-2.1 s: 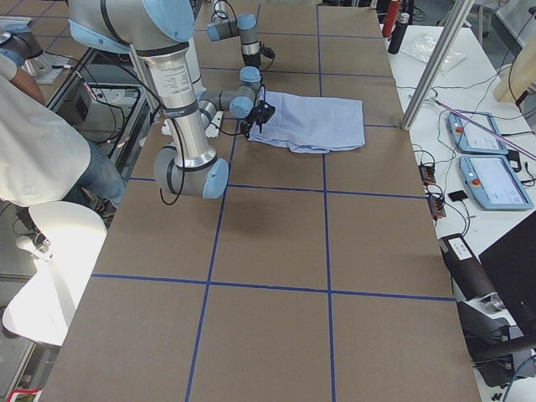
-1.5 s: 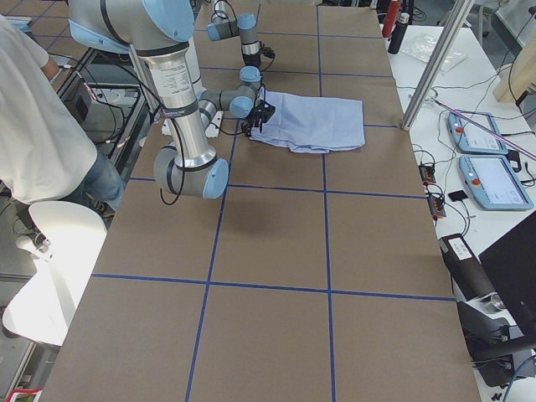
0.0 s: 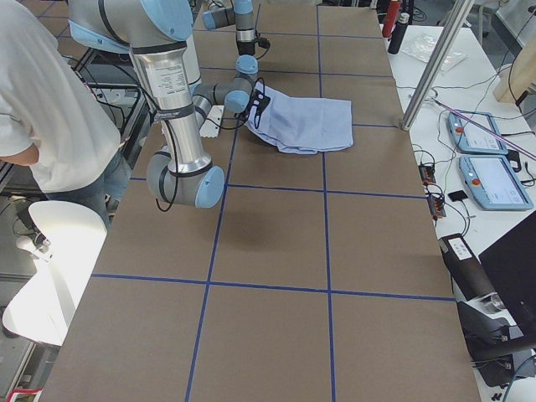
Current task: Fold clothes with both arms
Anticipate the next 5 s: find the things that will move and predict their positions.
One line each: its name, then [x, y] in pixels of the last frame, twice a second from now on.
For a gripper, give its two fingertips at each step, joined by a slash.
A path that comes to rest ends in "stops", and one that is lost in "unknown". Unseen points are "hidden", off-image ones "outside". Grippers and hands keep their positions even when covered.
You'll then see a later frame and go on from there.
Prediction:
light blue shirt: [300, 121] [287, 119] [286, 119] [292, 119] [298, 120] [300, 121] stops
robot's left gripper: [247, 82]/[248, 82] [235, 71]/[235, 71] [242, 66]/[242, 66] [277, 64]/[277, 64] [299, 81]/[299, 81] [306, 87]/[306, 87] [309, 90]/[310, 90] [315, 86]/[316, 86] [316, 81]/[324, 82] [324, 69]/[331, 71] [337, 39]/[339, 43]
robot's right gripper: [240, 117]/[239, 118] [229, 108]/[229, 108] [247, 102]/[246, 103] [280, 102]/[280, 103] [305, 113]/[304, 114] [312, 120]/[311, 121] [315, 120]/[314, 121] [323, 118]/[315, 126] [328, 105]/[317, 119] [342, 108]/[334, 125] [356, 142]/[357, 159]

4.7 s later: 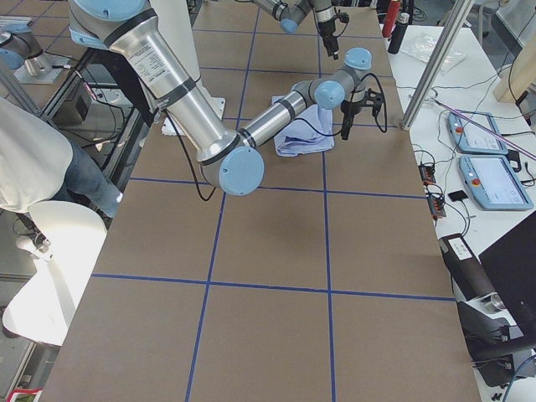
robot's left gripper: [329, 60]/[334, 63] [339, 27]/[340, 33] [331, 4]/[329, 12] outside/[316, 6] [307, 1]/[305, 9] [304, 2]/[303, 10] [300, 0]/[298, 9] outside/[296, 3] stops
robot's right gripper: [348, 119]/[342, 136] [358, 161]/[363, 180] [344, 217]/[356, 240] [326, 239]/[336, 266] [318, 256]/[328, 284] [315, 265]/[325, 294] [308, 262]/[314, 292] [301, 262]/[305, 292] [285, 256]/[285, 286] [281, 251]/[277, 280] [281, 251]/[276, 281]

